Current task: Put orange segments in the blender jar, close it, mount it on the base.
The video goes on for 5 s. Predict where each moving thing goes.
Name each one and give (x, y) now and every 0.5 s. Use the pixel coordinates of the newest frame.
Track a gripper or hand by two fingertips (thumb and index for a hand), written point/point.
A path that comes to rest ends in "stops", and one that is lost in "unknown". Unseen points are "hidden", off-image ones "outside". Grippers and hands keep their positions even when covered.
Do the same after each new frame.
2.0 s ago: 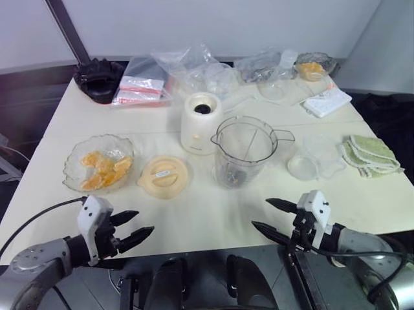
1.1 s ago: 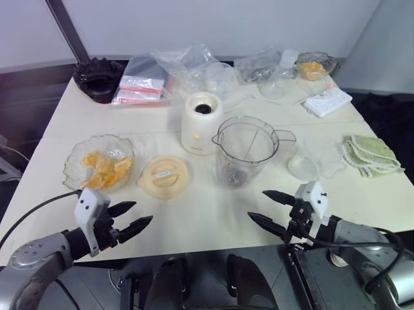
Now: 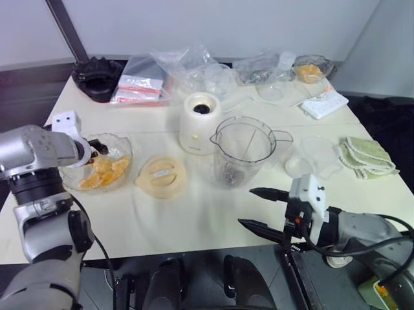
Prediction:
orange segment: (103, 165) (106, 163) (107, 163) (105, 161) (105, 161) (105, 161) (105, 161) (105, 161) (108, 141) (147, 88) (243, 82)
clear plastic measuring cup: (312, 158) (318, 161) (318, 161) (318, 161) (318, 161) (318, 161) (318, 161) (318, 161) (318, 161) (321, 162) (323, 163)
pale orange blender lid: (162, 176) (166, 174) (166, 174) (166, 174) (166, 174) (166, 174) (166, 174) (166, 174) (167, 174) (169, 174) (171, 173)
clear blender jar: (243, 152) (248, 152) (248, 152) (248, 152) (248, 152) (248, 152) (248, 152) (248, 152) (249, 152) (252, 153) (254, 153)
left gripper: (98, 141)/(108, 152) (106, 150)/(115, 160) (107, 156)/(115, 161) (97, 140)/(103, 143) (91, 125)/(95, 129) (104, 143)/(110, 148) (109, 148)/(116, 155) (113, 155)/(119, 160) (119, 140)/(124, 143) (154, 89)/(159, 93) (248, 83)/(254, 88)
right gripper: (249, 191)/(237, 220) (248, 187)/(235, 215) (248, 188)/(235, 216) (248, 187)/(235, 215) (255, 191)/(240, 215) (255, 191)/(240, 215) (255, 191)/(240, 215) (256, 191)/(239, 214) (259, 190)/(243, 213) (287, 182)/(269, 201) (314, 177)/(292, 192)
human hand: outside outside outside (413, 142)/(410, 143) (389, 124)/(382, 127) (383, 122)/(377, 125) (380, 122)/(374, 126) (376, 123)/(373, 126) (377, 123)/(373, 126) (381, 122)/(378, 126) (389, 122)/(386, 125)

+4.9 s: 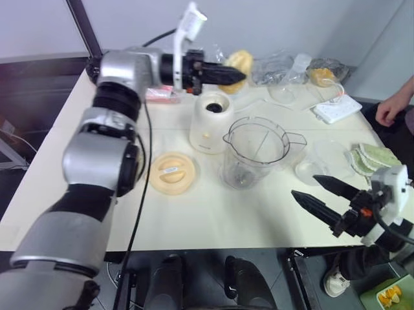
orange segment: (235, 72) (274, 123) (266, 141) (258, 160) (252, 170) (245, 169) stops
clear plastic measuring cup: (323, 163) (323, 163) (323, 163) (323, 163) (321, 162) (314, 159) (313, 158) (313, 158) (315, 158) (318, 158) (308, 137)
clear blender jar: (254, 153) (254, 153) (254, 153) (254, 153) (253, 153) (245, 153) stops
left gripper: (241, 72)/(246, 77) (277, 125)/(283, 131) (245, 112)/(254, 121) (213, 99)/(226, 112) (194, 117)/(208, 134) (195, 143)/(207, 163) (194, 148)/(205, 169) (193, 149)/(204, 169) (190, 151)/(202, 172) (187, 153)/(199, 175) (183, 150)/(195, 171)
right gripper: (312, 176)/(291, 191) (321, 181)/(297, 194) (338, 186)/(309, 194) (354, 191)/(322, 194) (376, 193)/(340, 190) (368, 182)/(334, 180) (362, 175)/(330, 173) (355, 167)/(327, 167) (348, 163)/(331, 163) (342, 158)/(335, 160) (332, 132)/(328, 136)
human hand: (388, 121)/(386, 125) (392, 122)/(390, 125) (393, 123)/(390, 126) (394, 124)/(390, 126) (390, 123)/(386, 125) (378, 117)/(374, 118) (375, 115)/(372, 115) (375, 115)/(371, 114) (388, 119)/(384, 121) (401, 123)/(397, 127) outside

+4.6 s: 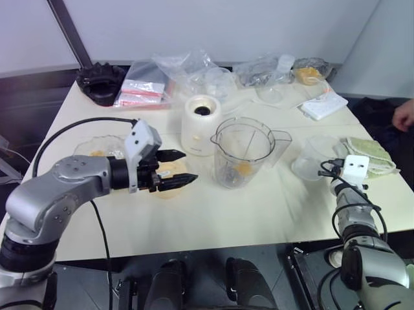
clear plastic measuring cup: (318, 158) (305, 131) (293, 105) (283, 93) (276, 101) (272, 102) (271, 103) (270, 104) (271, 104) (285, 77) (366, 73)
left gripper: (187, 154)/(199, 176) (182, 149)/(194, 169) (177, 143)/(189, 163) (174, 139)/(186, 159) (174, 139)/(186, 159) (175, 140)/(187, 160) (176, 141)/(187, 161) (176, 141)/(188, 161) (177, 141)/(189, 161) (179, 140)/(190, 161) (185, 139)/(196, 160)
right gripper: (342, 158)/(335, 160) (330, 125)/(326, 130) (319, 92)/(316, 101) (310, 71)/(308, 84) (292, 70)/(294, 79) (286, 67)/(289, 75) (284, 65)/(287, 73) (282, 64)/(285, 72) (283, 63)/(285, 71) (305, 44)/(304, 52) (390, 80)/(384, 84)

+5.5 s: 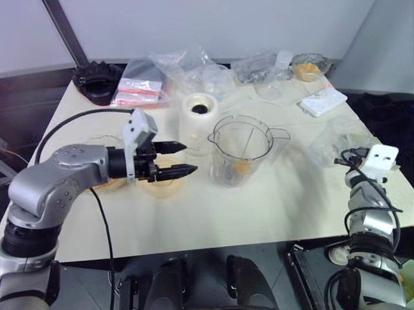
clear plastic measuring cup: (336, 141) (326, 159) (325, 161) (322, 162) (317, 161) (315, 159) (314, 157) (313, 156) (316, 156) (321, 158) (324, 160)
clear blender jar: (241, 151) (241, 151) (241, 151) (239, 151) (239, 151) (239, 151) (239, 151) (239, 151) (242, 151) (247, 152) (250, 152)
left gripper: (188, 147)/(198, 167) (188, 149)/(198, 171) (188, 150)/(198, 171) (191, 150)/(201, 171) (193, 152)/(203, 172) (193, 153)/(203, 173) (193, 154)/(203, 174) (191, 155)/(201, 175) (179, 154)/(188, 173) (164, 157)/(166, 177) (171, 165)/(172, 182)
right gripper: (358, 149)/(352, 150) (353, 163)/(345, 164) (353, 165)/(339, 167) (358, 176)/(331, 177) (356, 173)/(329, 173) (357, 170)/(329, 170) (357, 167)/(329, 167) (360, 168)/(331, 167) (369, 177)/(337, 176) (355, 180)/(327, 187) (336, 179)/(311, 188)

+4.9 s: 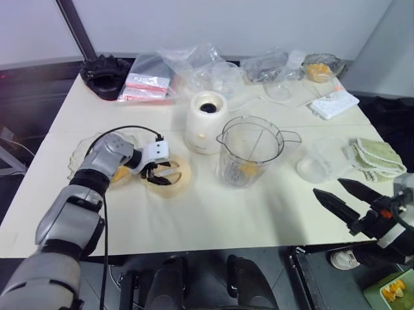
orange segment: (250, 169) (250, 169) (250, 169) (250, 169) (250, 169) (252, 170) (255, 173) (256, 174) (256, 174) (257, 172) (262, 176)
clear plastic measuring cup: (324, 160) (324, 160) (324, 160) (324, 160) (324, 160) (326, 161) (329, 165) (330, 165) (330, 165) (330, 165) (336, 172)
pale orange blender lid: (167, 176) (168, 176) (169, 128) (211, 90) (254, 108) (260, 133) (256, 142) (258, 145) (259, 145) (262, 144) (270, 145)
clear blender jar: (250, 152) (250, 152) (251, 152) (252, 152) (252, 152) (253, 153) (255, 155) (255, 156) (255, 156) (258, 156) (265, 159)
left gripper: (171, 165)/(172, 183) (171, 167)/(172, 178) (171, 120)/(173, 130) (211, 80)/(214, 92) (254, 97)/(256, 111) (262, 122)/(261, 136) (260, 132)/(257, 145) (262, 136)/(259, 147) (263, 136)/(261, 148) (266, 134)/(264, 146) (271, 136)/(273, 145)
right gripper: (338, 179)/(313, 189) (327, 178)/(303, 186) (319, 180)/(295, 188) (320, 180)/(295, 186) (322, 180)/(295, 184) (319, 181)/(291, 185) (318, 179)/(289, 183) (303, 166)/(277, 170) (302, 156)/(280, 161) (297, 158)/(285, 160) (301, 161)/(292, 162)

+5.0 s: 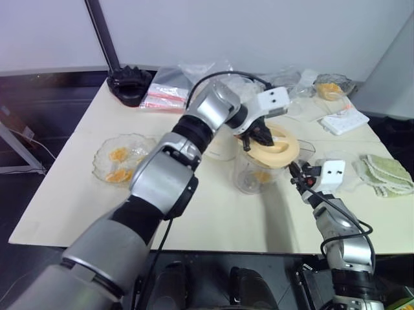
orange segment: (262, 176) (259, 175) (256, 173) (267, 148) (255, 89) (226, 74) (216, 84) (218, 87) (220, 94) stops
clear plastic measuring cup: (336, 172) (333, 169) (330, 166) (329, 165) (324, 161) hidden hidden hidden (323, 161) hidden hidden
pale orange blender lid: (270, 145) (266, 144) (261, 143) (272, 111) (263, 37) (225, 16) (209, 26) (212, 31) (215, 40) stops
clear blender jar: (265, 159) (261, 158) (258, 157) (269, 129) (254, 66) (221, 52) (210, 64) (212, 68) (214, 75) stops
left gripper: (271, 136)/(273, 145) (271, 90)/(277, 103) (271, 44)/(281, 60) (221, 83)/(232, 98) (181, 125)/(194, 136) (164, 127)/(180, 136) (150, 125)/(167, 133) (149, 124)/(165, 132) (152, 126)/(168, 133) (154, 124)/(170, 132) (158, 125)/(174, 133)
right gripper: (301, 161)/(292, 162) (298, 158)/(289, 160) (295, 154)/(285, 159) (308, 126)/(299, 130) (299, 57)/(290, 60) (262, 39)/(254, 42) (247, 50)/(239, 53) (249, 54)/(241, 57) (251, 62)/(243, 64) stops

